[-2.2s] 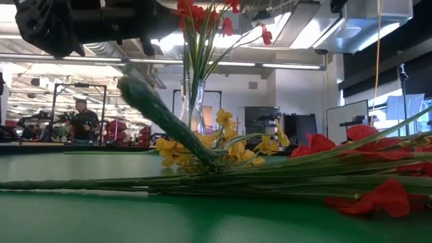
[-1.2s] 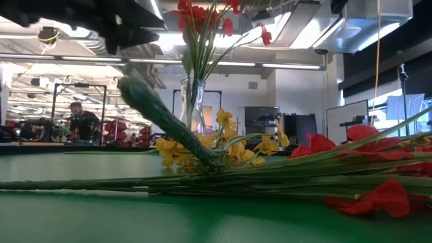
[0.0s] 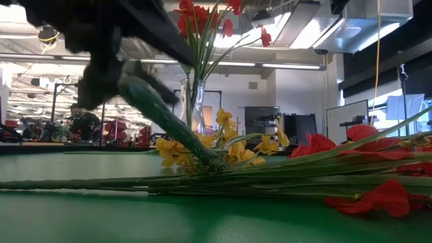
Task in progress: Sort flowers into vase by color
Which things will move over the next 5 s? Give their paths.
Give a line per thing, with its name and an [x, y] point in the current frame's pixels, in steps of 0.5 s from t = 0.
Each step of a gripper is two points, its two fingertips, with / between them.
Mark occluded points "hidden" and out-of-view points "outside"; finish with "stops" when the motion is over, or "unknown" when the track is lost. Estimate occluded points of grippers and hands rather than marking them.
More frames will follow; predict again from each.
yellow flower bunch: [209, 138] [209, 138] [212, 145] [280, 121] hidden hidden hidden hidden hidden hidden hidden
robot's left gripper: [180, 103]/[197, 67] [197, 153]/[220, 126] [193, 175]/[214, 158] [229, 124]/[229, 124] outside outside outside outside outside outside outside

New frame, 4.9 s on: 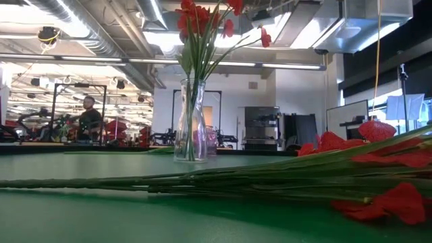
yellow flower bunch: hidden hidden [241, 24] [234, 47] [230, 58] [226, 68] [224, 75] [223, 82] [223, 83] [219, 87] [213, 94]
robot's left gripper: outside outside outside [173, 23]/[176, 18] [171, 45]/[174, 40] [171, 45]/[174, 40] [171, 46]/[174, 41] [171, 49]/[173, 44] stops
robot's right gripper: outside outside [239, 23]/[240, 24] [226, 58]/[226, 58] [222, 71]/[222, 71] [219, 79]/[219, 79] [217, 89]/[218, 89] [221, 81]/[224, 83] [228, 66]/[232, 71] [226, 61]/[231, 68] [225, 58]/[230, 65]

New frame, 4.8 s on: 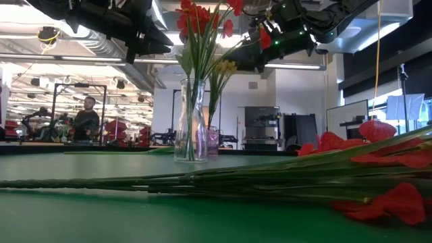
robot's left gripper: [171, 49]/[173, 44] [168, 55]/[171, 50] [167, 59]/[170, 54] [167, 59]/[170, 54] [165, 64]/[168, 59] [162, 69]/[165, 64] stops
robot's right gripper: [224, 61]/[228, 67] [240, 38]/[244, 45] [274, 43]/[279, 51] [314, 86]/[326, 94] [331, 99]/[346, 106] [357, 101]/[377, 108] [375, 133]/[400, 140] [388, 154]/[418, 159] [372, 163]/[401, 170] [379, 166]/[398, 170] [371, 162]/[372, 163]

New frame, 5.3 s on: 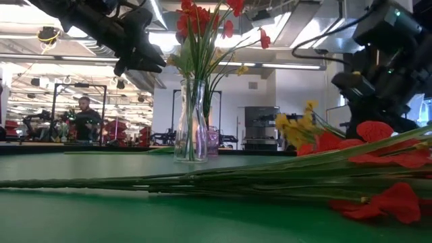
yellow flower bunch: [321, 134] [303, 111] [287, 87] [276, 51] [270, 30] [256, 30] [243, 45] [231, 59] [218, 73] [212, 82] [211, 88]
robot's right gripper: [343, 148]/[343, 149] [314, 126]/[315, 126] [292, 103]/[292, 103] [274, 71]/[274, 71] [267, 48]/[268, 49] [247, 53]/[247, 53] [224, 66]/[224, 66] [228, 74]/[228, 74] [214, 73]/[214, 73] [212, 84]/[212, 84] [212, 88]/[212, 88]

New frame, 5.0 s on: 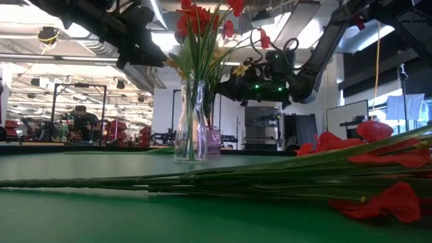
yellow flower bunch: [211, 88] [212, 90] [213, 93] [213, 96] stops
long-stemmed flower with broad green leaves: [138, 151] [138, 151] [138, 151] [138, 151] [138, 151] [138, 151] [138, 151] [138, 151] [138, 151] [138, 151] [144, 126]
robot's left gripper: [164, 65]/[168, 60] [164, 65]/[168, 60] [163, 66]/[167, 62] [162, 68]/[165, 64] [161, 70]/[164, 67] [148, 104]/[153, 102] [158, 121]/[162, 120] [157, 143]/[161, 143] [153, 146]/[157, 147] [142, 157]/[146, 157] [143, 154]/[143, 154]
robot's right gripper: [212, 88]/[212, 88] [210, 97]/[211, 98] [208, 104]/[212, 109] [216, 103]/[221, 110] [233, 102]/[239, 108] [256, 82]/[263, 88] [263, 68]/[270, 74] stops

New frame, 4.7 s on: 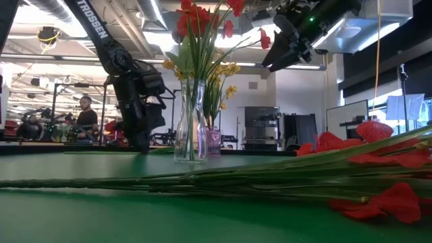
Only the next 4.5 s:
yellow flower bunch: [215, 99] [215, 99] [215, 99] [216, 99] [216, 99] [217, 99] [217, 99] [221, 101] [226, 102] [229, 103]
long-stemmed flower with broad green leaves: [138, 151] [148, 109] [159, 72] [171, 44] [183, 16] [195, 11] [206, 12] [206, 15] [206, 18] [206, 13]
robot's left gripper: [141, 157]/[143, 158] [149, 135]/[149, 135] [157, 45]/[157, 45] outside outside outside outside outside outside outside
robot's right gripper: [263, 66]/[270, 71] [264, 68]/[271, 72] [257, 57]/[263, 63] [247, 37]/[251, 46] [242, 21]/[245, 31] outside/[225, 2] outside outside outside outside

